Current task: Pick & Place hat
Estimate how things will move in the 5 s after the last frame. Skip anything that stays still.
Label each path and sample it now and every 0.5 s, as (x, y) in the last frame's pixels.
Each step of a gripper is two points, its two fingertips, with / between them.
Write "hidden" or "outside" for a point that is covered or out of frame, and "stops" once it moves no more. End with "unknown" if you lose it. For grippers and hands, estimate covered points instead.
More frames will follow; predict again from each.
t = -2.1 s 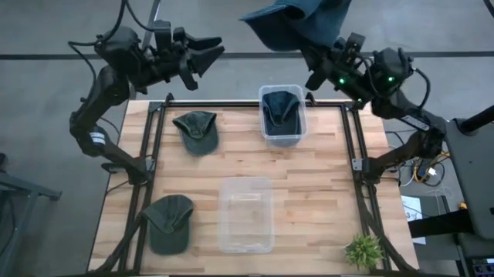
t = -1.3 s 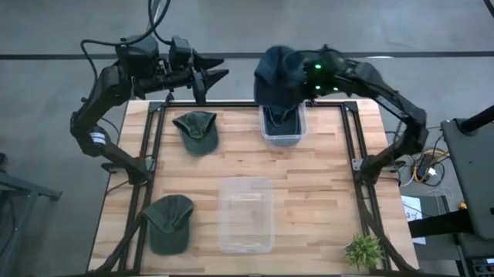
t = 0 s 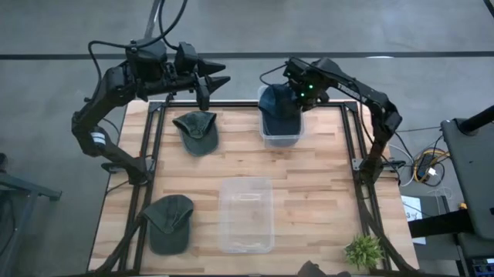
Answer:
dark green cap: (197, 132) (197, 132) (197, 132) (197, 132) (197, 132) (197, 132) (199, 132) (204, 128) (208, 104) (211, 82) (218, 93)
robot's left gripper: (225, 68)/(229, 77) (222, 69)/(229, 77) (217, 96)/(226, 97) (196, 122)/(206, 122) (179, 143)/(188, 143) (180, 145)/(188, 144) (186, 142)/(193, 140) (197, 134)/(197, 134) (198, 113)/(198, 113) (200, 94)/(201, 93) (207, 103)/(207, 103)
robot's right gripper: (292, 116)/(301, 113) (295, 103)/(309, 96) (304, 107)/(312, 95) (297, 112)/(304, 98) (293, 116)/(300, 102) (293, 116)/(300, 102) (292, 114)/(299, 101) (292, 114)/(299, 101) (291, 114)/(299, 101) (281, 114)/(288, 101) (252, 110)/(261, 103)

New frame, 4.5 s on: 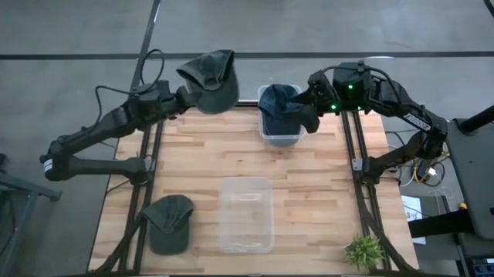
dark green cap: (211, 82) (218, 93) (224, 100) (227, 101) (233, 129) (241, 174) (244, 200) (243, 213) (242, 224) stops
robot's left gripper: (200, 94)/(201, 93) (207, 103)/(207, 103) (211, 113)/(211, 113) (214, 111)/(214, 111) (221, 139)/(221, 139) (231, 185)/(231, 185) (230, 215)/(230, 215) (228, 230)/(229, 231) (221, 223)/(227, 228) (207, 208)/(213, 213) (189, 220)/(198, 223)
robot's right gripper: (281, 114)/(288, 101) (252, 110)/(261, 103) (244, 113)/(253, 108) (251, 115)/(252, 115) (254, 147)/(254, 147) (264, 192)/(264, 191) (264, 230)/(264, 230) (263, 231)/(265, 230) (261, 234)/(275, 225) (261, 224)/(273, 209) (269, 222)/(278, 204)

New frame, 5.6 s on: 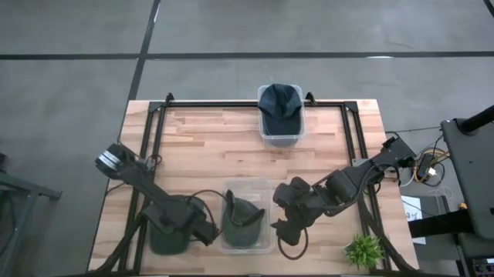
dark green cap: (168, 224) (166, 220) (161, 208) (180, 177) (199, 146) (215, 122) (222, 128) (227, 131) (232, 115) (232, 100) (231, 92)
robot's left gripper: (185, 226)/(195, 230) (181, 230)/(182, 230) (172, 215)/(172, 215) (183, 160)/(183, 160) (189, 131)/(189, 131) (206, 141)/(206, 141) (213, 149)/(213, 149) (213, 150)/(214, 151) (202, 128)/(203, 131) (206, 127)/(209, 129) (227, 129)/(231, 130)
robot's right gripper: (272, 226)/(279, 205) (272, 227)/(278, 206) (272, 227)/(278, 206) (267, 224)/(273, 203) (247, 204)/(251, 175) (237, 182)/(247, 156) (236, 168)/(244, 154) (250, 148)/(250, 148) (254, 129)/(254, 129) (264, 103)/(264, 103) (266, 99)/(266, 99)

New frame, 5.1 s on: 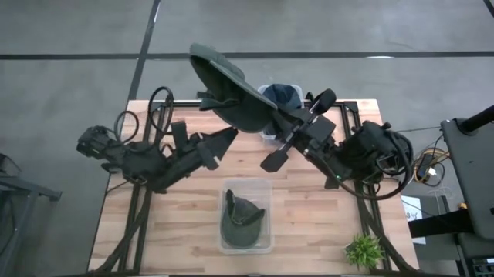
dark green cap: (231, 90) (232, 90) (226, 97) (222, 97) (231, 127) (241, 171) (246, 197) (248, 209) (251, 215) stops
robot's left gripper: (231, 128)/(235, 129) (235, 127)/(238, 129) (235, 124)/(237, 126) (228, 125)/(228, 125) (230, 157)/(230, 157) (225, 192)/(225, 192) (227, 217)/(228, 217) (231, 223)/(232, 223) (228, 229)/(232, 231) (226, 212)/(235, 216) (231, 166)/(233, 178)
robot's right gripper: (264, 100)/(265, 100) (265, 100)/(265, 100) (261, 108)/(261, 108) (266, 112)/(270, 107) (289, 111)/(308, 93) (295, 116)/(315, 99) (292, 122)/(310, 107) (291, 124)/(309, 108) (290, 125)/(308, 109) (281, 145)/(294, 127) (262, 207)/(260, 189)

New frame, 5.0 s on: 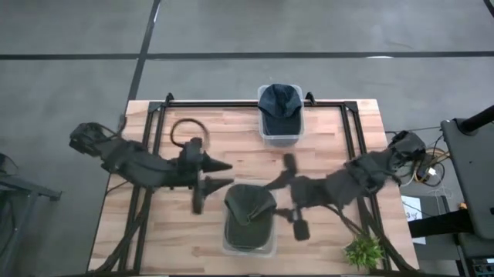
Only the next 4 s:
robot's left gripper: (231, 166)/(233, 178) (208, 159)/(206, 172) (188, 151)/(187, 162) (191, 162)/(190, 172) (190, 166)/(187, 176) (186, 165)/(184, 175) (189, 161)/(188, 171) (193, 171)/(190, 180) (194, 167)/(192, 176)
robot's right gripper: (262, 207)/(260, 189) (250, 153)/(251, 141) (295, 143)/(296, 133) (305, 161)/(305, 151) (307, 170)/(305, 161) (316, 168)/(314, 159) (316, 166)/(315, 157) (313, 168)/(312, 159) (312, 168)/(312, 159)

